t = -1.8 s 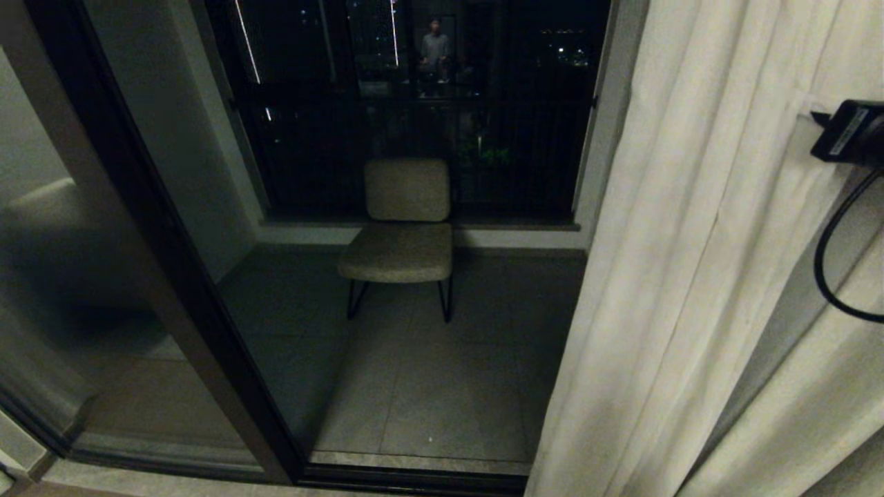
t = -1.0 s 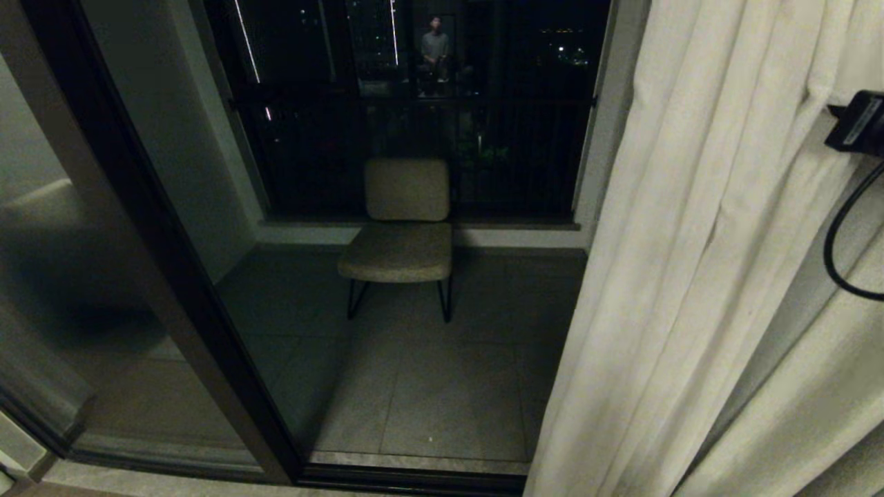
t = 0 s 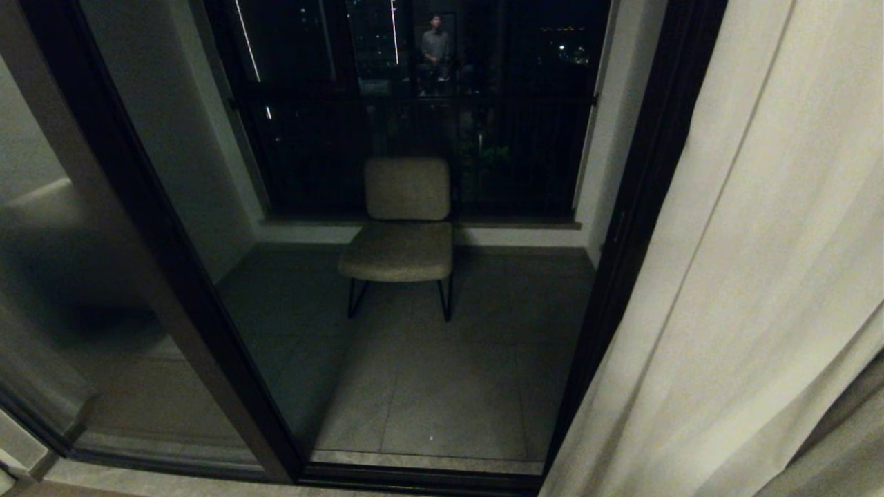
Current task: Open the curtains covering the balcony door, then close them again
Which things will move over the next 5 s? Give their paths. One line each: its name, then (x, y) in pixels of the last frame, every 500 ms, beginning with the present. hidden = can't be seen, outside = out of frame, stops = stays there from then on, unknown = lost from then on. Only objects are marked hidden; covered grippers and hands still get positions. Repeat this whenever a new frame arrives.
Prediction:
white sheer curtain: (742, 246) (753, 250) (769, 257) (787, 271) (797, 280) (797, 280) (779, 262) (765, 254) stops
heavy grey-beige curtain: (848, 445) (846, 448) (845, 454) (859, 470) (866, 477) (859, 466) (843, 447) (838, 438) stops

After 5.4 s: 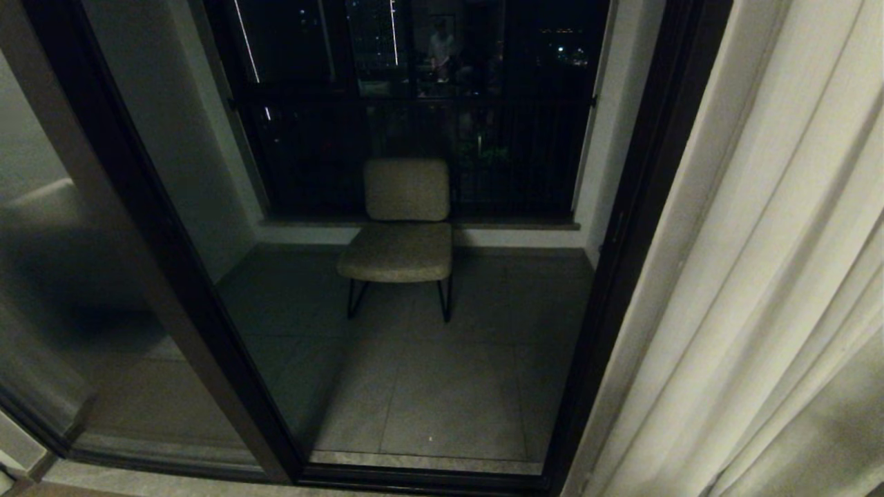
white sheer curtain: (762, 248) (762, 248) (762, 248) (762, 248) (762, 248) (762, 248) (762, 248) (756, 245) (704, 230) (673, 221) (675, 221)
heavy grey-beige curtain: (836, 435) (836, 435) (836, 435) (836, 435) (836, 435) (836, 435) (836, 435) (831, 431) (804, 380) (788, 347) (790, 348)

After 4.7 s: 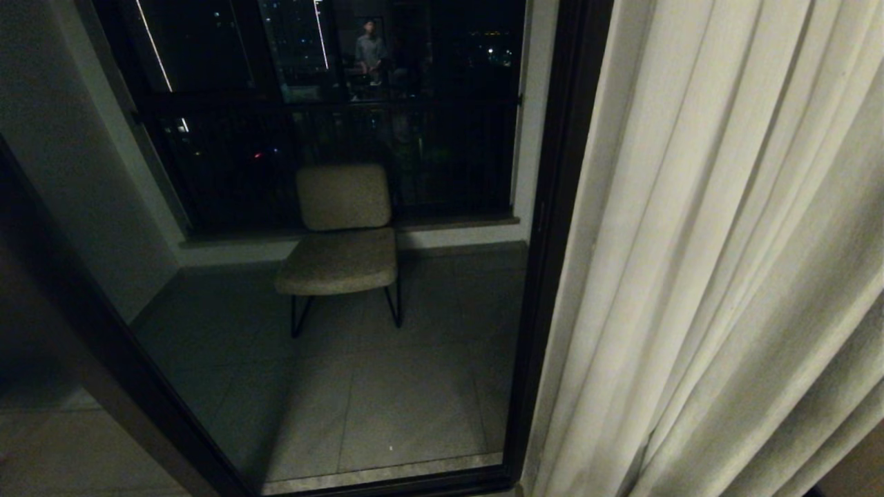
white sheer curtain: (675, 221) (675, 221) (675, 221) (674, 221) (672, 221) (670, 221) (663, 221) (658, 221) (654, 221) (642, 222) (626, 224)
heavy grey-beige curtain: (790, 348) (790, 348) (790, 347) (790, 342) (788, 333) (786, 323) (781, 307) (776, 297) (774, 294) stops

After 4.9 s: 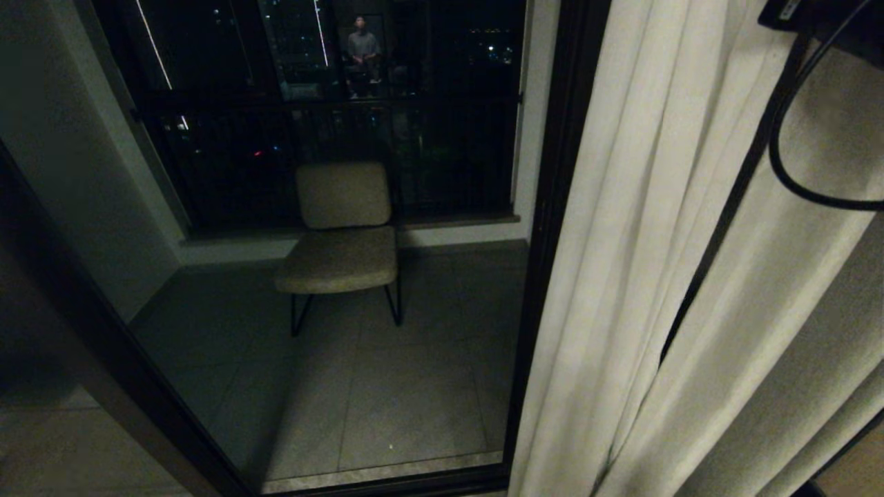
white sheer curtain: (628, 224) (621, 224) (620, 224) (621, 224) (623, 224) (629, 226) (648, 241) (663, 256) (680, 268) (697, 270) (713, 270)
heavy grey-beige curtain: (769, 290) (768, 290) (768, 290) (768, 290) (768, 290) (773, 290) (789, 292) (799, 310) (814, 381) (824, 420) (831, 440)
robot's right gripper: outside outside outside (762, 1) (761, 6) (762, 11) stops

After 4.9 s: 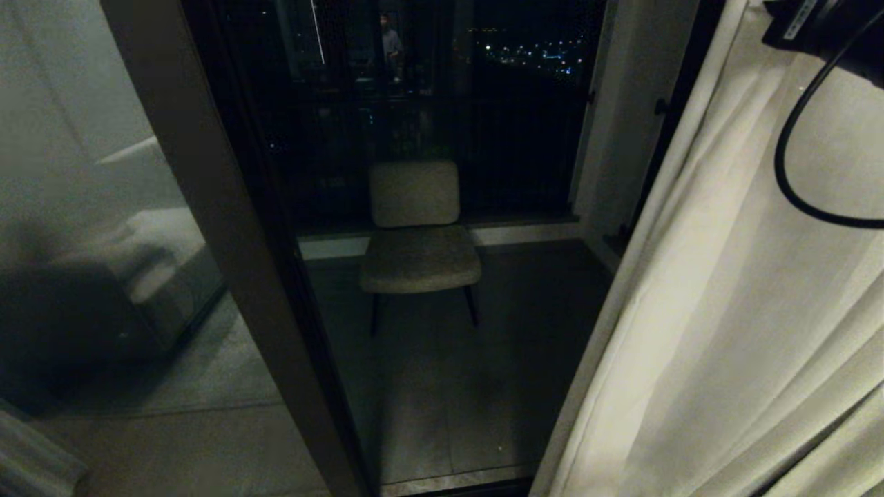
white sheer curtain: (711, 269) (722, 274) (730, 281) (734, 283) (736, 283) (738, 283) (736, 283) (739, 280) (736, 272) (718, 259) (691, 252)
heavy grey-beige curtain: (831, 440) hidden hidden hidden hidden (815, 400) (820, 414) (836, 439) hidden hidden hidden
robot's right gripper: (757, 15) (759, 13) (763, 9) (767, 5) (770, 2) (769, 3) (771, 0) outside outside outside outside

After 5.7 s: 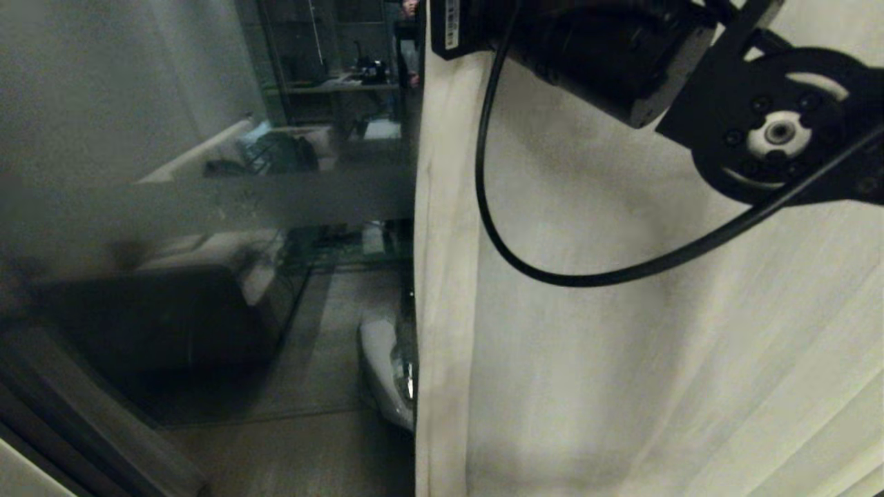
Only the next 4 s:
white sheer curtain: (649, 248) (621, 248) (619, 248) (619, 248) (629, 248) (652, 250) (685, 254) (710, 255) (743, 261)
robot's right gripper: outside (368, 33) (376, 33) (366, 27) (379, 35) (441, 49) (548, 72) (675, 152) (795, 253)

